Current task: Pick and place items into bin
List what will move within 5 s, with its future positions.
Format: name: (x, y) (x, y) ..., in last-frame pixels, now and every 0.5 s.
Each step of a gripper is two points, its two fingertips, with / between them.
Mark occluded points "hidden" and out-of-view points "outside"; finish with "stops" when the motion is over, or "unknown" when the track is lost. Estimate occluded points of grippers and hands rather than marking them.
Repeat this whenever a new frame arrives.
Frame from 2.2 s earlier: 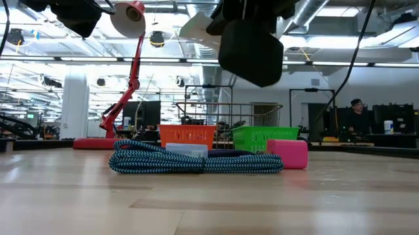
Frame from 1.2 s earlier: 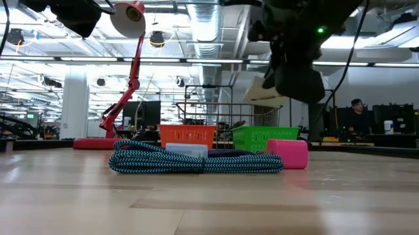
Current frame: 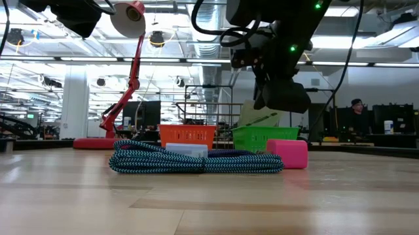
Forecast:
white paper packet: (259, 118) (259, 119) (262, 121) (265, 127) hidden hidden hidden hidden hidden hidden hidden
robot's left gripper: (99, 15)/(83, 2) (99, 15)/(83, 2) (99, 15)/(83, 2) (99, 15)/(83, 2) (99, 15)/(83, 2) (99, 17)/(83, 4) (118, 9)/outside outside outside (101, 7)/outside (101, 7)/outside
robot's right gripper: (256, 106)/(255, 103) (256, 106)/(255, 103) (255, 109)/(254, 104) (256, 112)/(255, 104) (258, 118)/(255, 105) (260, 114)/(256, 102) (258, 74)/(257, 66) (243, 46)/(247, 45) (278, 41)/(275, 43) (256, 52)/(255, 55) (283, 84)/(278, 87)

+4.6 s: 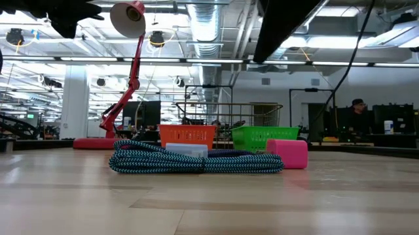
robot's right gripper: (257, 60)/(256, 63) (290, 93)/(284, 94) (293, 110)/(285, 109) (291, 110)/(284, 109) (308, 109)/(292, 107) (318, 135)/(301, 128) (307, 136)/(290, 129) (305, 143)/(288, 135) (308, 160)/(291, 151) (301, 161)/(284, 153) (301, 160)/(288, 155)

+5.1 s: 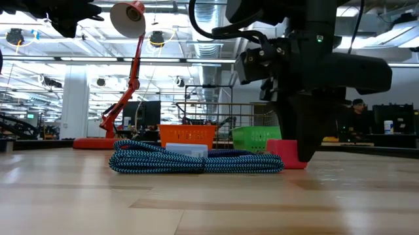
pink wall charger: (287, 154) (286, 150) (273, 129) (260, 108) (238, 80) (215, 52) (206, 40) (207, 40) (206, 39) (204, 38) (203, 36)
robot's left gripper: (100, 8)/outside (100, 8)/outside (98, 3)/outside (97, 4)/(85, 2) (113, 8)/(104, 17) (137, 18)/(132, 31) (171, 17)/(166, 33) (186, 29)/(179, 52) (192, 28)/(185, 51) (195, 20)/(190, 44) (195, 24)/(189, 49)
robot's right gripper: (300, 160)/(290, 155) (299, 155)/(289, 151) (293, 138)/(284, 136) (271, 112)/(264, 112) (235, 74)/(231, 76) (220, 51)/(217, 56) (216, 45)/(214, 51) (218, 44)/(215, 51) (217, 44)/(214, 50) stops

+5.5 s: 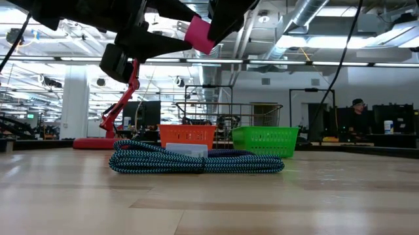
pink wall charger: (201, 35) (200, 35) (199, 35) (200, 40) (196, 64) (185, 100) (183, 108) hidden hidden hidden hidden
robot's left gripper: (202, 19)/(194, 44) (202, 18)/(193, 43) (202, 21)/(195, 41) (202, 25)/(196, 43) (200, 58)/(193, 73) (189, 93)/(184, 104) (189, 98)/(183, 109) (189, 98)/(183, 110) (187, 100)/(181, 112) (184, 99)/(178, 110) (174, 59)/(155, 60)
robot's right gripper: (211, 41)/(209, 48) (210, 41)/(207, 47) (208, 39)/(206, 47) (214, 42)/(210, 50) (265, 62)/(258, 68) (283, 67)/(275, 70) (283, 67)/(276, 70) (283, 67)/(276, 70) (303, 66)/(293, 68) (309, 38)/(303, 43) (305, 58)/(304, 63)

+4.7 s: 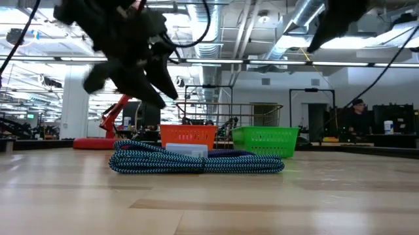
robot's left gripper: (178, 98)/(168, 106) (182, 31)/(163, 28) (197, 20)/(183, 15) (193, 31)/(187, 15) (192, 89)/(187, 76) (196, 103)/(193, 93) (196, 104)/(196, 95) (205, 101)/(206, 92) (192, 127)/(190, 123) stops
robot's right gripper: (311, 47)/(308, 51) (298, 69)/(300, 73) (302, 80)/(309, 84) (306, 75)/(312, 80) (313, 82)/(319, 86) (314, 83)/(320, 86) stops

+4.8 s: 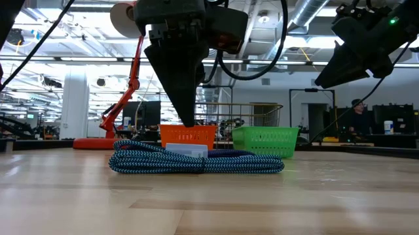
white wall charger: (187, 155) (187, 155) (184, 155) (181, 155) (180, 156) (181, 149) (184, 117) (187, 92) (190, 99) hidden hidden
robot's left gripper: (192, 128)/(190, 125) (192, 128)/(191, 125) (188, 145)/(186, 144) (189, 145)/(186, 144) (184, 163)/(180, 164) (183, 163)/(180, 164) (196, 125)/(193, 126) (187, 90)/(184, 97) (188, 98)/(186, 104) (194, 99)/(192, 106) (176, 95)/(171, 102)

